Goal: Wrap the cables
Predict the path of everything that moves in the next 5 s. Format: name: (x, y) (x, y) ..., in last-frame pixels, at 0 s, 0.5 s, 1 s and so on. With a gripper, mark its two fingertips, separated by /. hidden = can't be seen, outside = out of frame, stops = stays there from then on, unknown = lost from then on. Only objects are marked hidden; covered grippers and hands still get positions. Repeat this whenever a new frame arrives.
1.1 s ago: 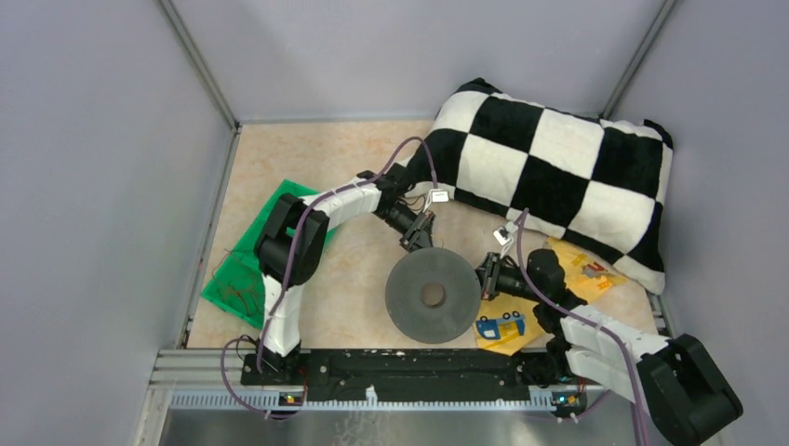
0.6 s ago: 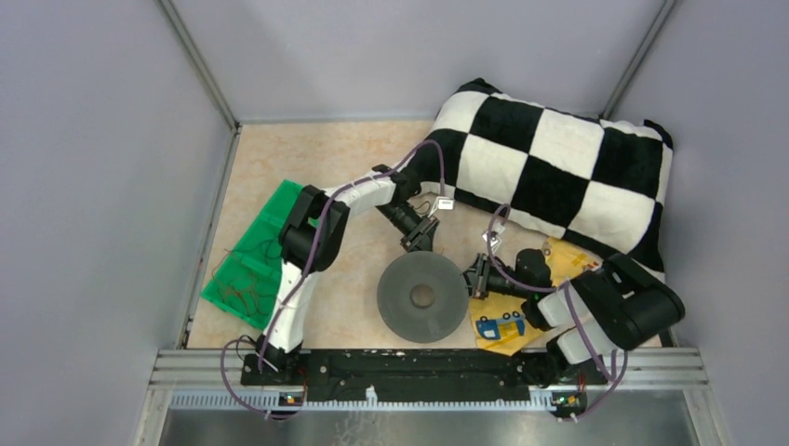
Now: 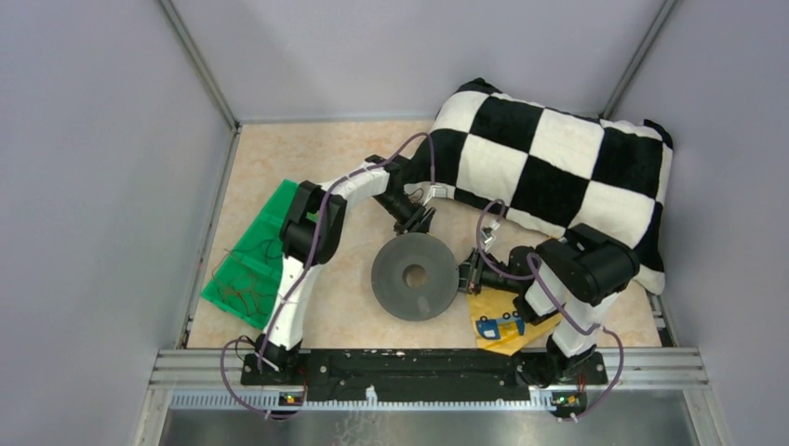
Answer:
dark grey cable spool: (415, 276) (414, 272) (414, 269) (409, 262) (405, 260) (403, 264) (402, 267) (403, 270) (396, 272) (390, 272) (385, 271)
robot's left gripper: (422, 254)/(428, 256) (414, 245)/(427, 251) (411, 240)/(428, 248) (399, 237)/(419, 246) (400, 230)/(420, 240) (402, 229)/(417, 246) (408, 211)/(420, 233) (414, 203)/(423, 226) (412, 204)/(423, 226) (402, 193)/(421, 212) (354, 222)/(386, 225)
robot's right gripper: (435, 280)/(435, 280) (435, 275)/(435, 275) (435, 274)/(435, 274) (436, 274)/(436, 274) (435, 273)/(435, 273) (434, 271)/(434, 271) (433, 270)/(433, 271) (433, 270)/(433, 270) (433, 270)/(433, 270) (429, 265)/(429, 265) (427, 262)/(427, 262)

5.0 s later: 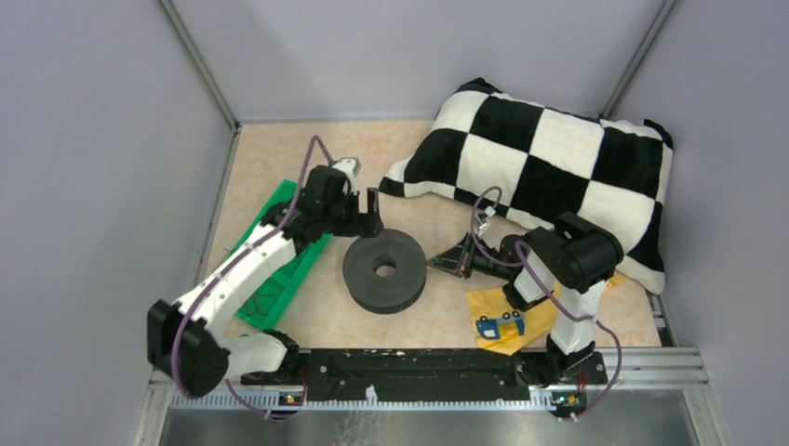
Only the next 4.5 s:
dark grey cable spool: (385, 271) (386, 269) (388, 268) (397, 264) stops
robot's left gripper: (350, 226)/(382, 228) (344, 253)/(377, 250) (369, 239)/(400, 240) (393, 229)/(421, 232) (405, 231)/(432, 237) (407, 233)/(434, 239) (407, 233)/(434, 240) (407, 226)/(434, 235) (360, 199)/(392, 211) (335, 228)/(369, 235)
robot's right gripper: (427, 261)/(427, 261) (426, 261)/(426, 261) (430, 266)/(430, 266) (429, 266)/(429, 266) (427, 258)/(429, 259) (429, 255)/(432, 257) (436, 252)/(441, 254) (469, 238)/(492, 243) (530, 225)/(569, 238) (534, 237)/(573, 251)

